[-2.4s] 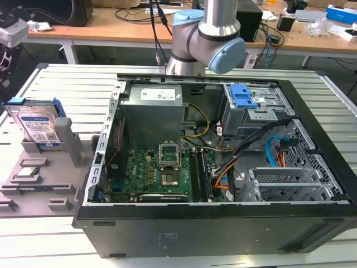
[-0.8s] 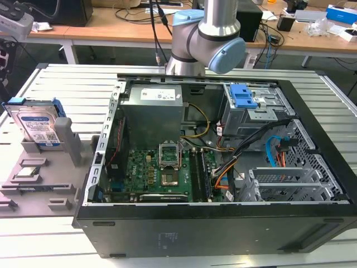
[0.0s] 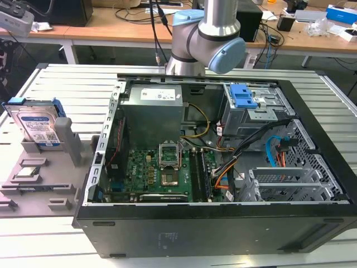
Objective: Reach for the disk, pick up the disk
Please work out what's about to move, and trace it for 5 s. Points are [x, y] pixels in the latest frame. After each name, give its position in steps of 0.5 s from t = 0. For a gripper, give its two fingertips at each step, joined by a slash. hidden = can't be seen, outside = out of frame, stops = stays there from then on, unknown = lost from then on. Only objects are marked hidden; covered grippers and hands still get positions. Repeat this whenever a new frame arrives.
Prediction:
black two-finger gripper: [0, 107]/[8, 99] [0, 106]/[8, 98] [0, 106]/[8, 97] [0, 105]/[8, 96] [0, 104]/[10, 95] [0, 102]/[11, 92] [0, 99]/[14, 88] [0, 96]/[16, 84] [1, 97]/[18, 85] [5, 101]/[20, 88] [9, 105]/[22, 91]

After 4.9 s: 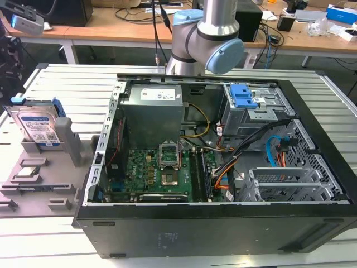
black two-finger gripper: [8, 104]/[22, 91] [10, 106]/[23, 92] [12, 107]/[24, 94] [14, 108]/[25, 95] [15, 110]/[26, 97] [17, 112]/[27, 99] [19, 115]/[28, 100] [21, 117]/[29, 102] [23, 119]/[30, 104] [24, 119]/[30, 106] [25, 119]/[30, 109]

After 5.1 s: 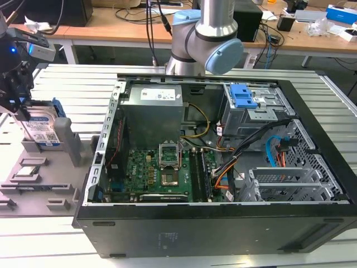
hard disk in blue caddy: [40, 125] [40, 125] [40, 125] [40, 125] [39, 123] [38, 120] [37, 116] [35, 112] [34, 109] [32, 104] [28, 98]
black two-finger gripper: [26, 119]/[30, 109] [26, 119]/[30, 109] [26, 119]/[30, 109] [26, 119]/[30, 109] [24, 117]/[28, 107] [22, 114]/[26, 104] [20, 110]/[24, 100] [17, 105]/[21, 95] [15, 101]/[19, 91] [12, 96]/[16, 86] [8, 89]/[12, 79]

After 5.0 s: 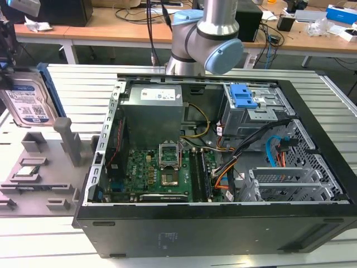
hard disk in blue caddy: [28, 98] [26, 93] [24, 88] [22, 81] [19, 74] [16, 66] [12, 56] [9, 48] [6, 40] [4, 32] [3, 23]
black two-finger gripper: [8, 89]/[12, 79] [5, 83]/[9, 73] [2, 76]/[6, 66] [1, 68]/[3, 58] outside outside outside outside outside outside outside

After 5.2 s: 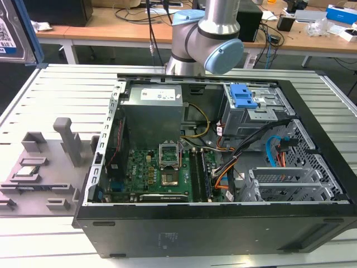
hard disk in blue caddy: [3, 19] [2, 12] [2, 7] [2, 6] [2, 4] [2, 2] [5, 3] [7, 4] [10, 5] [15, 8] [22, 12]

